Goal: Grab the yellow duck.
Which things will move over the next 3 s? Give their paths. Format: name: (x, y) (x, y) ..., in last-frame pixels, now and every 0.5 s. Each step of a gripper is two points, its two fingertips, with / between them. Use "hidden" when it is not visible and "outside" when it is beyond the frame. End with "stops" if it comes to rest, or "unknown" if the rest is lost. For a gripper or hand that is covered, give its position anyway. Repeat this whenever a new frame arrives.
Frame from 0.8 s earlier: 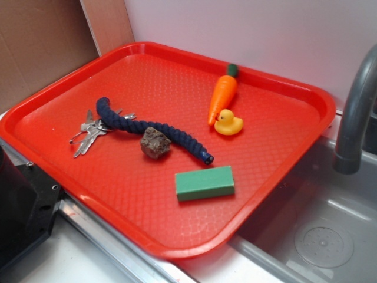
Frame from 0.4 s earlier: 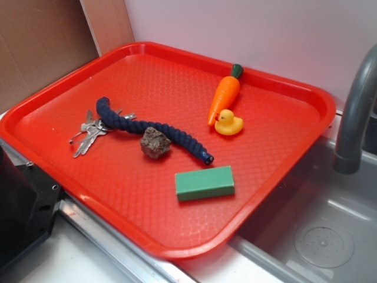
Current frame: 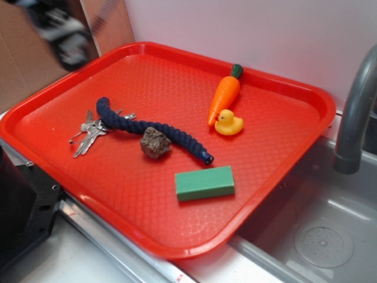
orange toy carrot: (225, 94) (217, 93) (208, 93) (199, 92) (188, 87) (178, 82) (167, 77)
robot's right gripper: (50, 41)/(70, 67) (180, 50)/(180, 86) (228, 82)/(223, 115) (236, 115)/(226, 145) (231, 123)/(225, 148) (161, 64)/(165, 82) outside

